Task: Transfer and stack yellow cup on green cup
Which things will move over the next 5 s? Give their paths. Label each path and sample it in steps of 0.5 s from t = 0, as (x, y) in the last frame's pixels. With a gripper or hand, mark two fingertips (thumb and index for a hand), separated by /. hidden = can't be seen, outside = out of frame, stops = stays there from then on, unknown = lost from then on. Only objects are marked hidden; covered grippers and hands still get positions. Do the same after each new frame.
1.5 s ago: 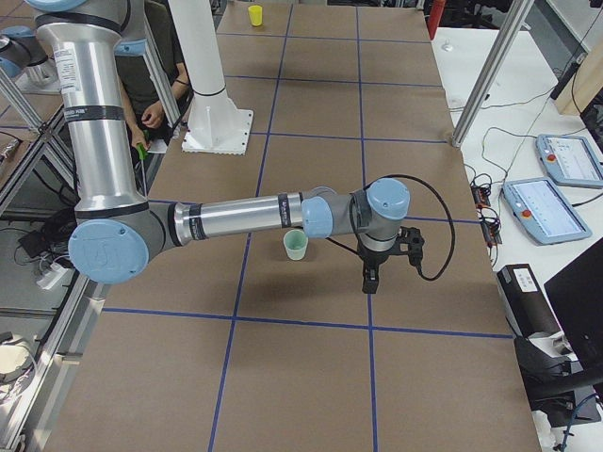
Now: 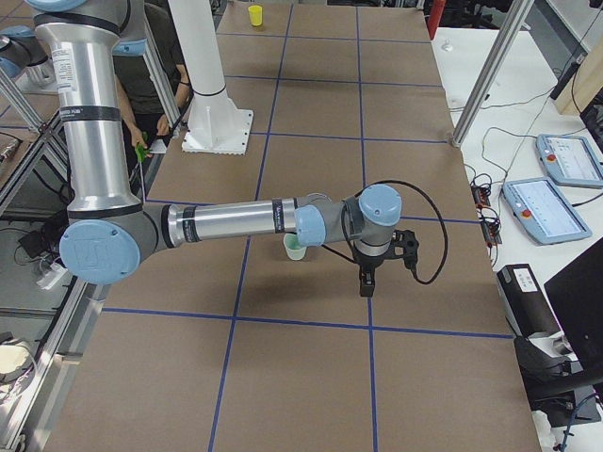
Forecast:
bystander's hand: outside outside outside (591, 21)/(587, 25) (583, 17)/(578, 22) (578, 16)/(574, 21) (574, 15)/(570, 20) (571, 15)/(568, 20) (569, 14)/(565, 18) stops
robot's left gripper: outside (327, 3)/(336, 9) (322, 12)/(334, 18) (310, 7)/(324, 13) (296, 10)/(311, 14) (286, 8)/(301, 9) (276, 10)/(290, 9) (266, 17)/(280, 15) (262, 19)/(276, 16) (260, 18)/(273, 14) (255, 19)/(268, 15)
robot's right gripper: (363, 261)/(364, 292) (363, 260)/(364, 291) (364, 258)/(366, 288) (365, 251)/(369, 281) (364, 240)/(368, 270) (365, 229)/(371, 258) stops

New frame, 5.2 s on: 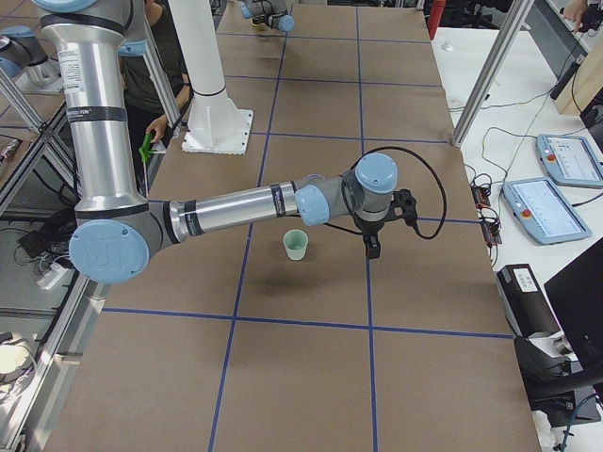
yellow cup: hidden hidden hidden hidden hidden hidden hidden hidden hidden (352, 13) (365, 40)
robot's left gripper: (254, 19)/(266, 15) (251, 18)/(263, 15) (251, 19)/(263, 16) (251, 19)/(262, 16) (251, 14)/(260, 11) (256, 1)/(266, 0) outside outside (311, 5)/(319, 10) (349, 17)/(357, 22) (380, 35)/(388, 41)

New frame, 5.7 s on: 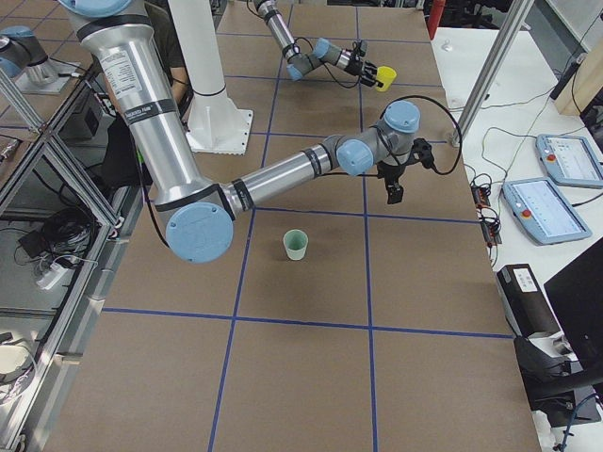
yellow cup: (384, 78) hidden hidden (344, 121) (341, 121) (339, 121) (338, 121) stops
robot's left gripper: (383, 77)/(382, 86) (369, 102)/(362, 110) (357, 113)/(348, 120) (346, 117)/(336, 123) (345, 115)/(334, 122) (344, 115)/(333, 122) stops
robot's right gripper: (381, 179)/(390, 202) (378, 147)/(386, 167) (377, 117)/(383, 138) (365, 101)/(367, 123) (351, 100)/(352, 121) (345, 105)/(347, 124) (343, 111)/(344, 127) (339, 113)/(341, 128) stops

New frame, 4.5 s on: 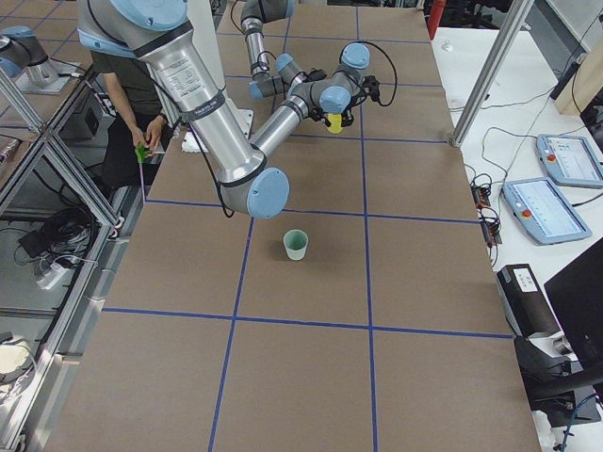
yellow cup: (334, 121) (334, 121) (334, 121) (334, 121) (334, 121) (332, 128) (327, 149) (322, 169) (315, 190) (307, 211) (300, 227)
robot's left gripper: (340, 117)/(329, 124) (340, 117)/(329, 124) (340, 117)/(329, 124) (340, 117)/(329, 124) (341, 116)/(327, 124) (341, 113)/(326, 123) (342, 112)/(328, 121) (355, 106)/(344, 116) (381, 100)/(375, 111) (392, 92)/(388, 104) (392, 93)/(388, 104)
robot's right gripper: (339, 112)/(343, 126) (336, 114)/(339, 126) (336, 117)/(338, 125) (337, 121)/(337, 123) (336, 121)/(337, 122) (343, 124)/(343, 125) (348, 139)/(348, 140) (328, 170)/(328, 170) (311, 197)/(311, 198) (303, 221)/(303, 222) (301, 233)/(301, 234)

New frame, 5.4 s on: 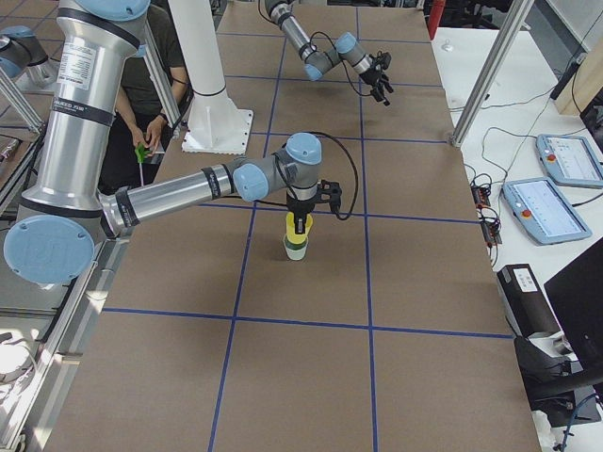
yellow cup: (299, 228) (299, 230) (298, 233) (296, 240) stops
robot's left gripper: (391, 93)/(388, 105) (391, 93)/(387, 105) (391, 93)/(387, 105) (392, 92)/(389, 104) (399, 75)/(398, 87) (405, 37)/(405, 46) (390, 5)/(387, 13) outside outside outside outside
robot's right gripper: (299, 232)/(299, 233) (299, 234)/(299, 235) (301, 236)/(301, 237) (304, 225)/(306, 244) (336, 211)/(340, 236) (379, 214)/(382, 240) (404, 229)/(408, 257) (406, 245)/(410, 275) (400, 251)/(404, 281) (398, 254)/(401, 284) (398, 245)/(402, 275)

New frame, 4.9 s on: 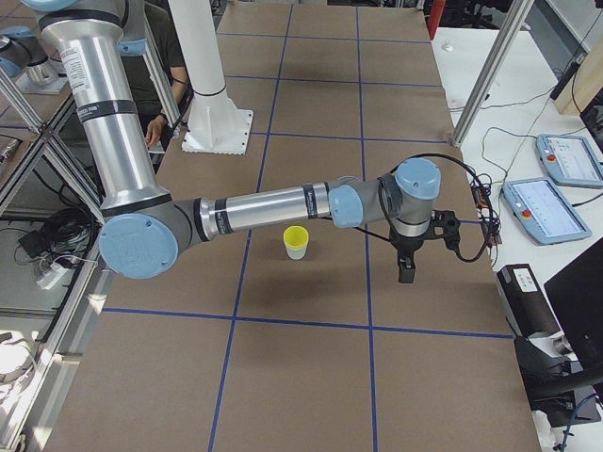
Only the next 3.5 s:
robot's right gripper: (399, 249)/(403, 279) (396, 242)/(399, 272) (392, 244)/(394, 275) (384, 252)/(385, 283) (380, 258)/(380, 289) (380, 259)/(380, 290) (376, 263)/(376, 294) (373, 266)/(372, 297)

